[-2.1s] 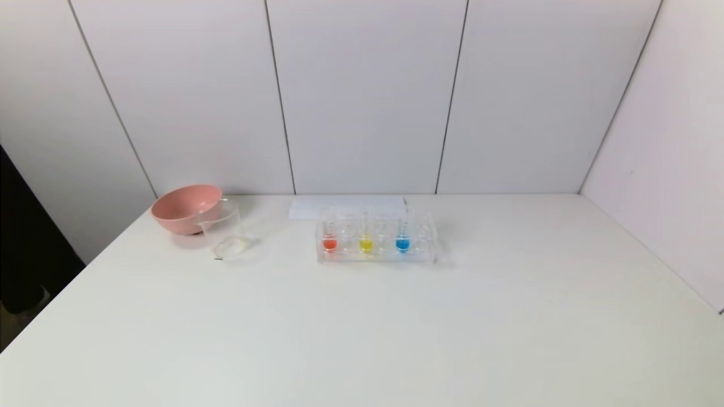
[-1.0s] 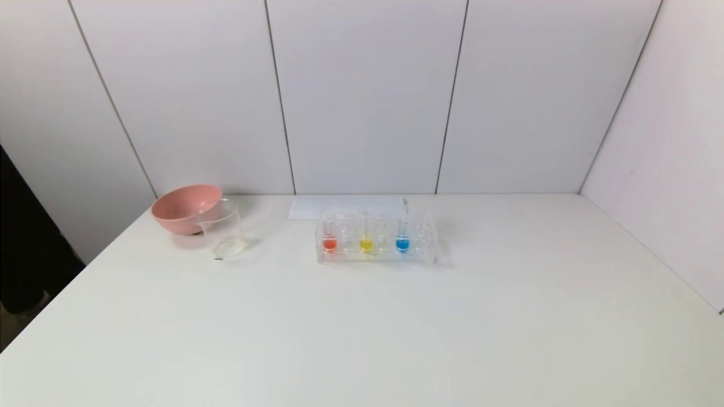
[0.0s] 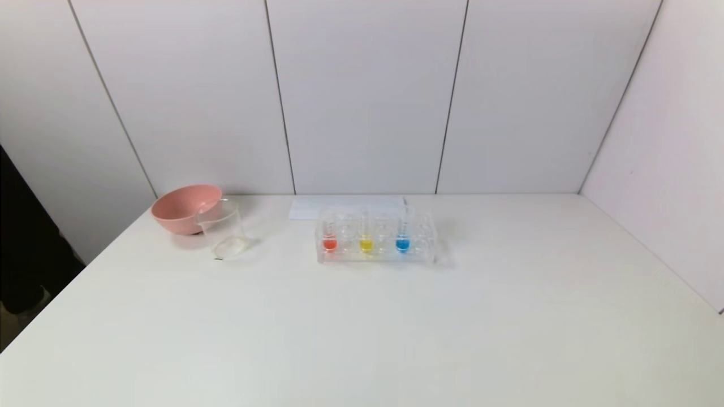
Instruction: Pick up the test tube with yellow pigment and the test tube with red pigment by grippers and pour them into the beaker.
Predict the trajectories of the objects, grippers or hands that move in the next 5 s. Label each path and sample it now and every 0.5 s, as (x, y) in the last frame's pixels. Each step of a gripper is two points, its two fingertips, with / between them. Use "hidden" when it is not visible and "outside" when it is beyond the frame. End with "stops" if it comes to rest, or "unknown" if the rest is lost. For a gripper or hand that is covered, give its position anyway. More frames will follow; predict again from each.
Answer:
robot's left gripper: outside outside outside/(52, 242) (73, 202)/(144, 206) (172, 185)/(228, 192) (232, 199)/(281, 210) (272, 208)/(317, 220) (290, 216)/(335, 227) (302, 217)/(348, 225) stops

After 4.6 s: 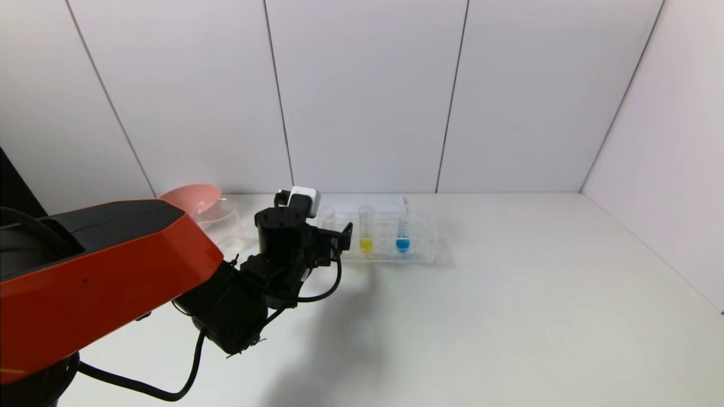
test tube with red pigment: (329, 232) (329, 232) (329, 232) (328, 229) (327, 226) (325, 222) (320, 209) (317, 202) (312, 196) (293, 187) (273, 180)
robot's left gripper: (303, 219)/(349, 226) (302, 218)/(347, 226) (303, 219)/(344, 225) (319, 222)/(331, 224) (319, 220)/(330, 222) (317, 212)/(328, 214) (314, 199)/(325, 201) (314, 190)/(325, 192) (308, 184)/(320, 186) (289, 173)/(301, 175) (265, 168)/(277, 169)

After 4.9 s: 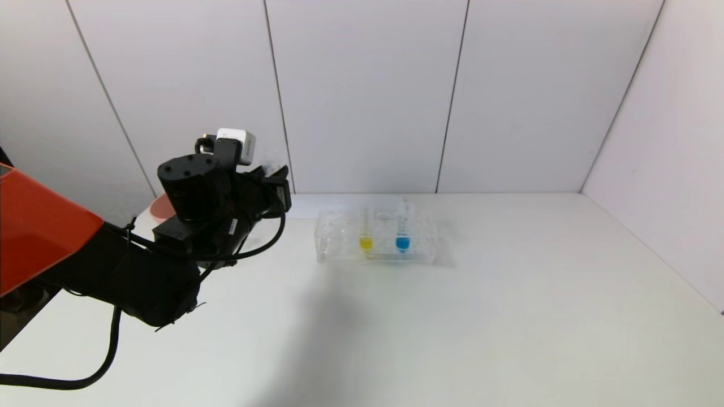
test tube with red pigment: (278, 181) (258, 177) (239, 174) (221, 171) (210, 171) (198, 173) (183, 175) (170, 177) (160, 180) (159, 185) (158, 189)
robot's left gripper: (271, 169)/(283, 170) (253, 165)/(264, 166) (234, 166)/(245, 167) (215, 162)/(226, 163) (205, 162)/(216, 163) (193, 165)/(205, 165) (178, 168)/(190, 169) (166, 170)/(178, 170) (155, 172)/(167, 173) (157, 180)/(168, 181) (155, 181)/(166, 182)

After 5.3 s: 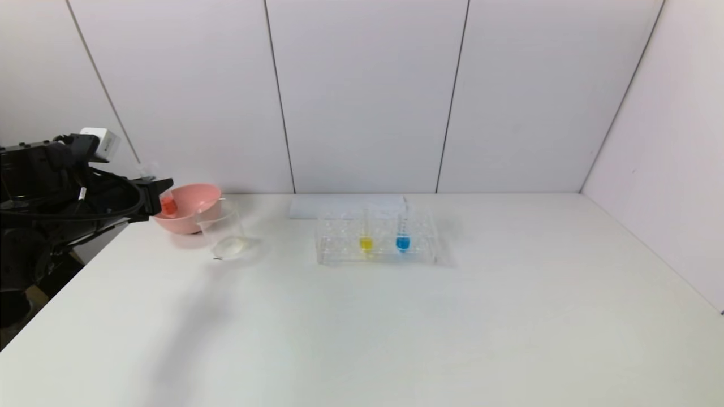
robot's left gripper: (156, 182)/(167, 183) (157, 186)/(168, 187) (159, 193)/(170, 195) (152, 195)/(163, 199) (160, 191)/(170, 196) (165, 192)/(174, 198) (167, 192)/(175, 199) (171, 192)/(177, 199) (167, 187)/(172, 195) stops

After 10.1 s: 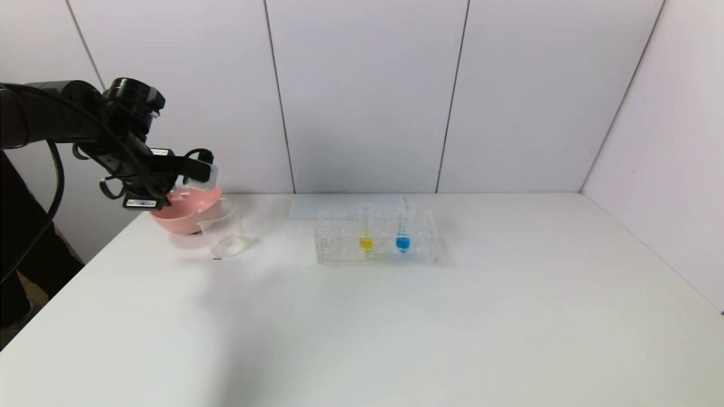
test tube with red pigment: (164, 191) (168, 189) (172, 186) (175, 184) (175, 182) (175, 181) (174, 181) (173, 179) (158, 172) (153, 158) (150, 144)
robot's left gripper: (171, 191)/(169, 201) (175, 188)/(172, 199) (179, 186)/(176, 197) (180, 185)/(178, 195) (179, 184)/(176, 194) (180, 181)/(176, 192) (179, 181)/(175, 191) (178, 181)/(173, 191) (172, 171)/(170, 182) (153, 156)/(155, 168) (155, 151)/(161, 160)

